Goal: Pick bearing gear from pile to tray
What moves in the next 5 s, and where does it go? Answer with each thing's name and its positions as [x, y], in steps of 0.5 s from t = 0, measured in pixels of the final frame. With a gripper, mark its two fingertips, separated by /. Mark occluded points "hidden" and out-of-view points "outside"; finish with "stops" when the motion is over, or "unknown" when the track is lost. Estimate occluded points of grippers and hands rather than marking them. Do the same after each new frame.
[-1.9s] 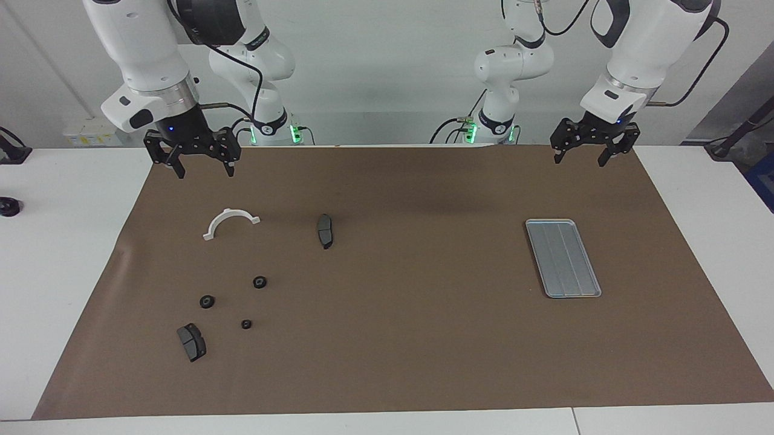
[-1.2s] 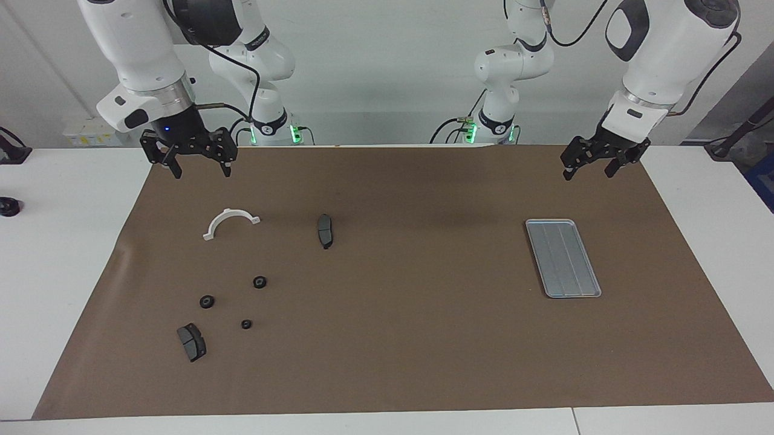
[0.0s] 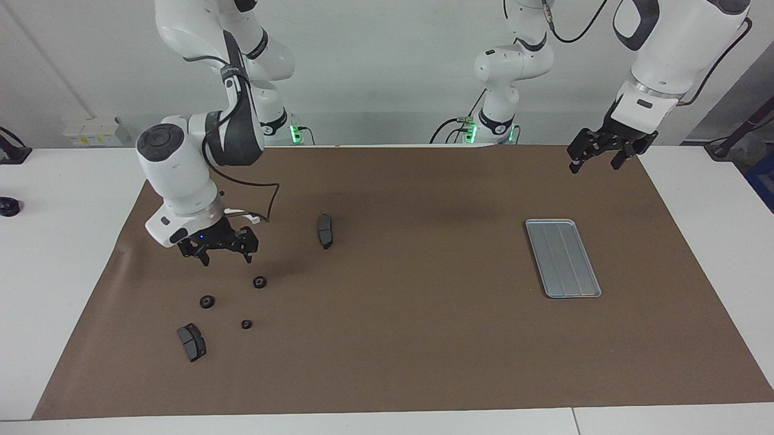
black bearing gear: [259, 282] [259, 282] [259, 282] [259, 282] [259, 282] [259, 282] [269, 285] [323, 278] [399, 262] [423, 265] [423, 268]
robot's left gripper: [576, 170]/[615, 166] [574, 169]/[613, 167] [577, 170]/[616, 167] [578, 170]/[617, 167] [578, 170]/[617, 167] [578, 170]/[617, 167] [575, 170]/[614, 167] [575, 169]/[615, 167] [593, 168]/[632, 164] [593, 168]/[631, 164] [571, 192]/[610, 190]
robot's right gripper: [211, 266]/[250, 264] [229, 276]/[264, 273] [242, 281]/[270, 279] [246, 282]/[269, 281] [249, 283]/[267, 282] [252, 283]/[265, 282] [255, 289]/[269, 288] [323, 281]/[337, 279] [395, 263]/[408, 259] [423, 263]/[437, 257] [392, 265]/[426, 257]

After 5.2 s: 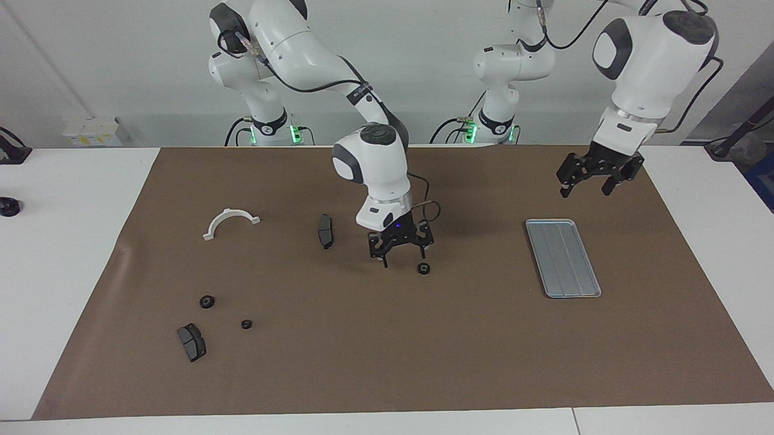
black bearing gear: [423, 268] [423, 268] [423, 268] [423, 268] [423, 268] [427, 269] [455, 262] [517, 250] [573, 248] [560, 241] [558, 240]
small black bearing gear: [246, 324] [246, 324] [246, 324] [246, 324] [246, 324] [246, 324] [268, 322] [348, 299] [439, 262] stops
robot's left gripper: [534, 218]/[571, 215] [441, 261]/[473, 252] [414, 270]/[439, 261] [413, 269]/[431, 263] [413, 270]/[430, 265] [417, 270]/[428, 267] [449, 261]/[460, 257] [536, 254]/[547, 251] [567, 245]/[578, 243] [549, 236]/[570, 233] [513, 244]/[544, 240]
robot's right gripper: [351, 278]/[388, 271] [240, 312]/[280, 307] [226, 327]/[261, 322] [237, 326]/[259, 323] [238, 324]/[254, 322] [241, 324]/[251, 323] [254, 324]/[263, 323] [370, 297]/[379, 294] [441, 261]/[449, 257] [436, 266]/[452, 258] [392, 295]/[423, 283]

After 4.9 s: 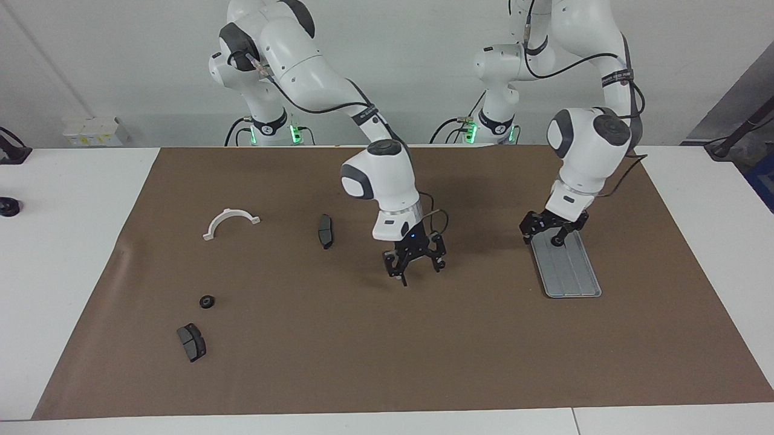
small black bearing gear: [440, 263] [440, 263] [440, 263] [440, 263] [440, 265] [454, 269] [535, 265] [557, 264] stops
black bearing gear: [207, 301] [207, 301] [207, 301] hidden hidden [207, 301] [207, 301] [207, 301] [207, 301] [228, 305] [293, 307]
robot's left gripper: [531, 242]/[562, 238] [455, 258]/[486, 253] [431, 270]/[446, 267] [434, 271]/[447, 268] [437, 270]/[445, 268] [484, 271]/[491, 269] [565, 264]/[572, 263] [559, 265]/[567, 264] [553, 267]/[569, 265] [553, 265]/[584, 261] [555, 244]/[589, 241]
robot's right gripper: [408, 284]/[438, 271] [305, 331]/[340, 321] [223, 331]/[259, 325] [189, 327]/[224, 323] [185, 317]/[216, 316] [194, 309]/[220, 309] [198, 302]/[219, 302] [196, 302]/[213, 302] [198, 302]/[211, 302] [211, 305]/[225, 304] [289, 309]/[304, 306]

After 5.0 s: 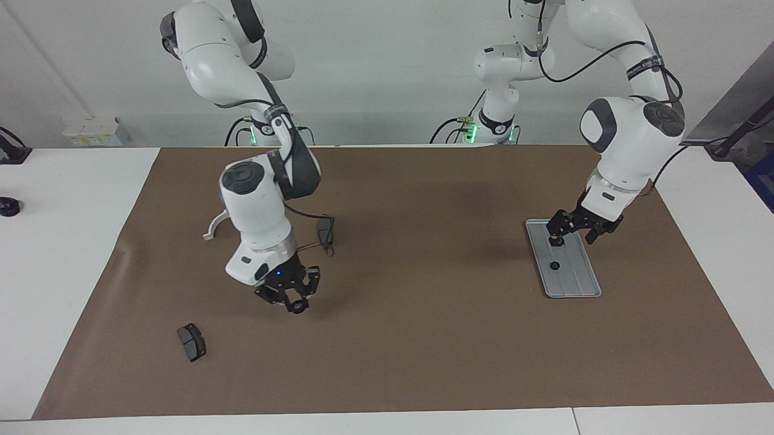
black bearing gear: [296, 307] [384, 286] [440, 262] [439, 273] [438, 278] [438, 278] [438, 278] [438, 279] [457, 279] [565, 258] [577, 256]
robot's left gripper: [554, 243]/[588, 241] [516, 239]/[549, 235] [515, 239]/[549, 235] [512, 250]/[545, 245] [451, 268]/[481, 259] [428, 281]/[452, 272] [431, 284]/[448, 278] [436, 285]/[446, 281] [468, 282]/[479, 277] [567, 260]/[578, 258] [572, 258]/[583, 256]
robot's right gripper: [295, 309]/[309, 305] [406, 277]/[419, 271] [437, 269]/[451, 263] [433, 276]/[461, 262] [370, 297]/[406, 289] [285, 266]/[326, 263] [197, 207]/[239, 208] [154, 176]/[193, 176] [134, 168]/[171, 170] [105, 169]/[145, 170] [103, 166]/[148, 169]

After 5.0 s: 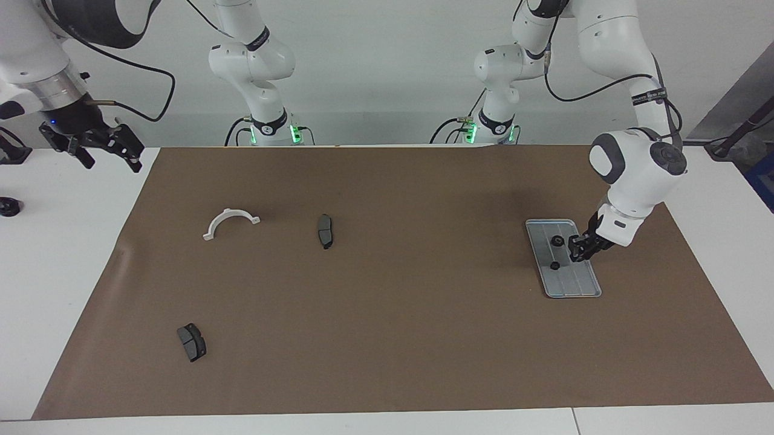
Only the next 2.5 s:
robot's left gripper: [572, 258]/[583, 256] [568, 260]/[581, 257] [559, 248]/[593, 247] [561, 209]/[600, 211] [574, 162]/[617, 165] [574, 166]/[616, 169]
robot's right gripper: [106, 167]/[151, 169] [123, 169]/[169, 169] [138, 171]/[185, 169] stops

